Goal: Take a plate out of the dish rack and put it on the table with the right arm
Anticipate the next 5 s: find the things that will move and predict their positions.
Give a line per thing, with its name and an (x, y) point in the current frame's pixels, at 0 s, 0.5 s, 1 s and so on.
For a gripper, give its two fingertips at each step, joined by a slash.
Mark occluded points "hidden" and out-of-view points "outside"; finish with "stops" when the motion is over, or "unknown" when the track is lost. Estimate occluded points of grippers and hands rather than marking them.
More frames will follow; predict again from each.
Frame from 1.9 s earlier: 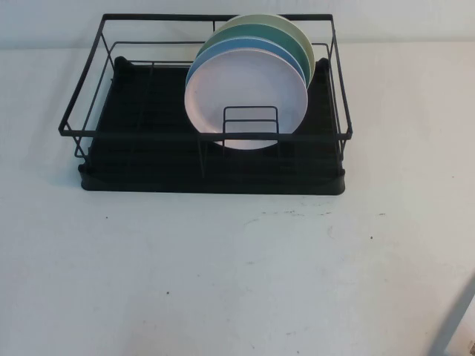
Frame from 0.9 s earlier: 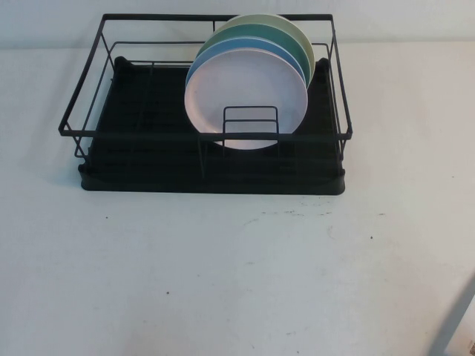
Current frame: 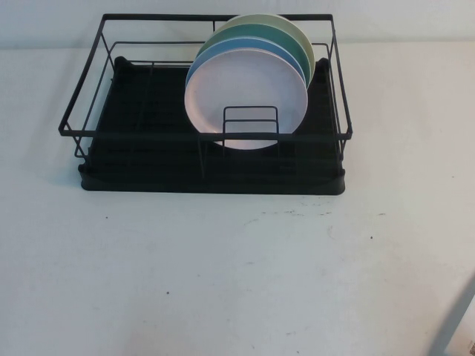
robot's right gripper: outside outside outside outside outside (366, 126)/(366, 126) (311, 80)/(326, 67) (272, 73)/(285, 56) (268, 79)/(279, 63) (260, 67)/(270, 49) (267, 67)/(278, 50)

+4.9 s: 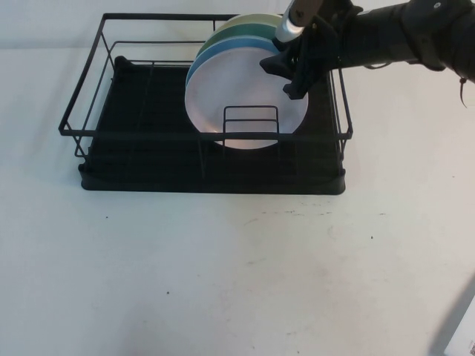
pink plate: (246, 98) (246, 99) (243, 93) (249, 43) (249, 155) (246, 221) (243, 240) (243, 245) stops
robot's right gripper: (267, 65)/(277, 47) (269, 77)/(279, 60) (278, 63)/(280, 59) (300, 6)/(303, 3) (315, 118)/(319, 118) (307, 222)/(311, 223) (296, 235)/(300, 236) (292, 230)/(316, 239) (334, 209)/(334, 209) (418, 234)/(418, 234) outside

